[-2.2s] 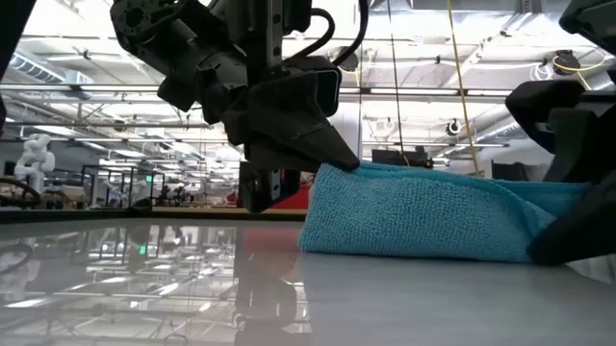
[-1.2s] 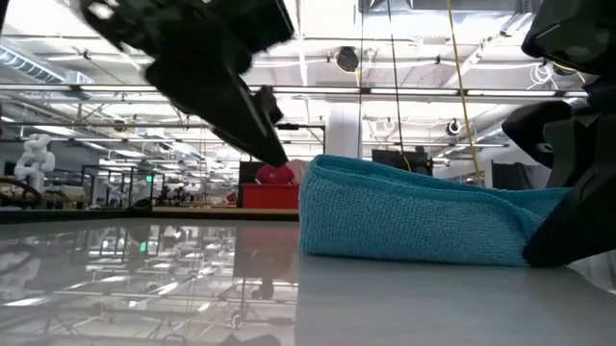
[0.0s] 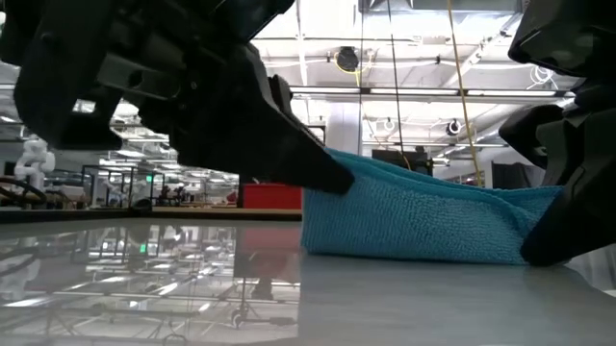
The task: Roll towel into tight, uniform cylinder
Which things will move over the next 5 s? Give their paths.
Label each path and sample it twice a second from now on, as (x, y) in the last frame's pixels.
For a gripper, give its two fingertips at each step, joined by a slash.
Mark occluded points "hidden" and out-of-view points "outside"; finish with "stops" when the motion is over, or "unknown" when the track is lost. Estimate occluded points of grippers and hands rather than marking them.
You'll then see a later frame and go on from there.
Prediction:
blue microfiber towel: (441, 211) (448, 219) (465, 219) (459, 224) (455, 231) (449, 235) stops
robot's left gripper: (350, 174)/(349, 176) (353, 203)/(353, 203) (344, 232)/(344, 232) (343, 234)/(343, 234) (346, 232)/(347, 232) (345, 234)/(345, 233) (344, 235)/(345, 234) (342, 237)/(342, 236) (341, 238)/(341, 237) (337, 239)/(337, 238) (327, 134)/(315, 122)
robot's right gripper: (524, 255)/(524, 255) (558, 229)/(558, 229) outside (607, 108)/(540, 137) (487, 166)/(458, 172) (524, 238)/(502, 231) (597, 257)/(569, 248) outside/(604, 195) (557, 192)/(498, 168) (563, 280)/(518, 247) (556, 281)/(554, 279)

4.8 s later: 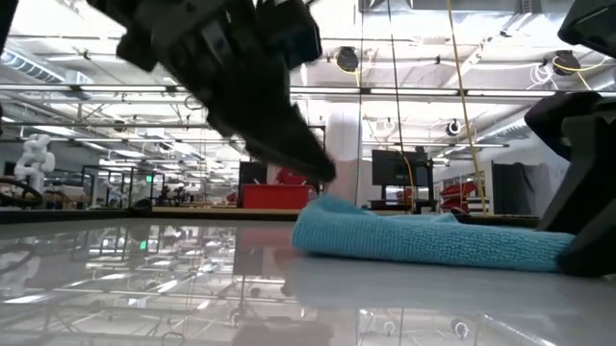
blue microfiber towel: (447, 237) (447, 237) (449, 238) (449, 240) (466, 200) (459, 214) (453, 227) (451, 232) (451, 230) (453, 230) (456, 231)
robot's left gripper: (332, 176)/(330, 168) (312, 134)/(274, 146) (338, 199)/(306, 233) (326, 242)/(314, 253) (324, 171)/(323, 170) (308, 201)/(308, 200) (289, 245)/(289, 244) (298, 242)/(298, 241) (300, 240)/(300, 240) (301, 238)/(301, 237) (328, 213)/(326, 196)
robot's right gripper: (566, 287)/(543, 270) (557, 282)/(556, 281) (566, 271)/(566, 271) (577, 271)/(577, 271) outside outside outside outside outside/(538, 143) (591, 255)/(518, 213) (604, 282)/(535, 241)

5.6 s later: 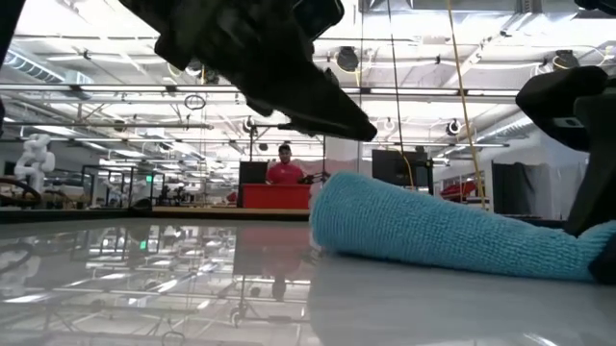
blue microfiber towel: (460, 232) (464, 229) (464, 229) (462, 228) (452, 227) (438, 226) (438, 227) (437, 238) (436, 240) (434, 239) (405, 211)
robot's left gripper: (371, 130)/(360, 116) (366, 199)/(359, 199) (343, 235)/(330, 238) (315, 256)/(305, 259) (281, 232)/(273, 235) (281, 147)/(259, 144) (321, 115)/(274, 129) (350, 201)/(288, 244) (331, 239)/(308, 258) (318, 245)/(317, 246) (290, 252)/(290, 253)
robot's right gripper: (613, 292)/(584, 276) (605, 290)/(602, 288) (604, 290)/(601, 289) (605, 290)/(602, 288) (564, 285)/(562, 284) (544, 289)/(542, 288) (540, 275)/(538, 274) (530, 263)/(528, 262) (525, 259)/(524, 259) (528, 256)/(526, 256) (487, 180)/(484, 183)

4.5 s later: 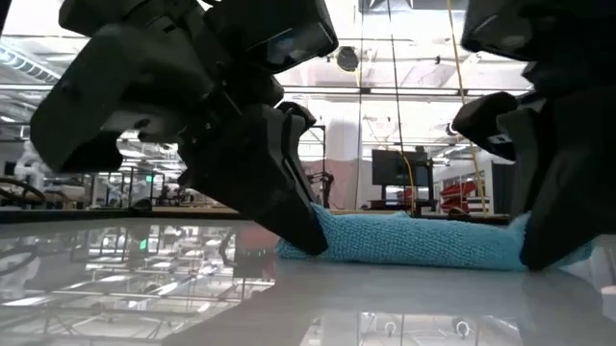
blue microfiber towel: (434, 239) (405, 211) (387, 231) (386, 233) (385, 235) (368, 235) (352, 236) (349, 234) (398, 223) (374, 218) (360, 219)
robot's left gripper: (318, 245)/(317, 246) (290, 252)/(290, 253) (277, 258)/(276, 258) (269, 265)/(269, 265) (260, 274)/(259, 274) (261, 274)/(260, 274) (258, 274)/(255, 274) (215, 237)/(211, 235) (219, 174)/(198, 165) (235, 124)/(140, 105) (254, 194)/(112, 239)
robot's right gripper: (528, 256)/(526, 256) (487, 180)/(484, 183) (469, 210)/(452, 218) (501, 250)/(468, 245) (560, 201)/(502, 180) (538, 249)/(479, 197) (476, 249)/(439, 211) (459, 275)/(456, 274) (609, 237)/(607, 238) (524, 200)/(522, 201) (497, 192)/(496, 193)

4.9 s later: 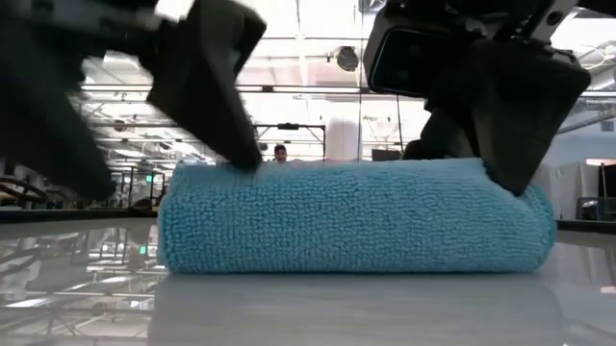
blue microfiber towel: (357, 217) (372, 226) (394, 213) (417, 226) (420, 231) (421, 233) (415, 222) (404, 200) (404, 204) (407, 213) (409, 222)
robot's left gripper: (257, 151)/(113, 169) (281, 231)/(205, 283) (282, 259)/(280, 261) (296, 263)/(293, 264) (308, 259)/(306, 258) (316, 232)/(315, 230) (300, 189)/(297, 182) (253, 182)/(248, 174) (181, 236)/(122, 208) (236, 150)/(169, 170) (251, 161)/(160, 232)
robot's right gripper: (498, 192)/(497, 193) (498, 187)/(493, 194) (539, 107)/(484, 158) (536, 93)/(462, 114) (592, 201)/(471, 164) (548, 272)/(499, 241) outside/(612, 315) (601, 238)/(595, 240) (602, 243)/(597, 245) (578, 239)/(574, 241) (558, 234)/(555, 236)

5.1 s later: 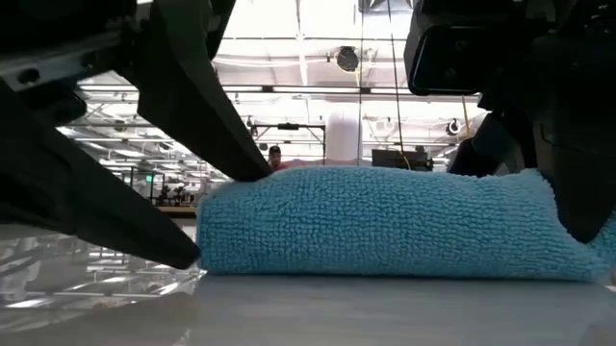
blue microfiber towel: (410, 224) (408, 230) (442, 234) (459, 233) (465, 231) (462, 229) (457, 230) (453, 235) (449, 239) (440, 233) (425, 220)
robot's left gripper: (265, 173)/(191, 247) (270, 247)/(216, 307) (256, 294)/(253, 298) (256, 335)/(253, 336) (293, 288)/(292, 287) (312, 264)/(311, 263) (315, 249)/(313, 247) (319, 227)/(317, 224) (322, 239)/(311, 226) (309, 187)/(270, 164) (294, 110)/(247, 123)
robot's right gripper: (558, 234)/(555, 236) (537, 231)/(533, 234) outside/(579, 245) outside/(573, 183) outside/(599, 164) outside/(543, 149) outside/(532, 175) (580, 258)/(530, 225) (580, 271)/(576, 269) (596, 248)/(594, 248) (549, 214)/(547, 215)

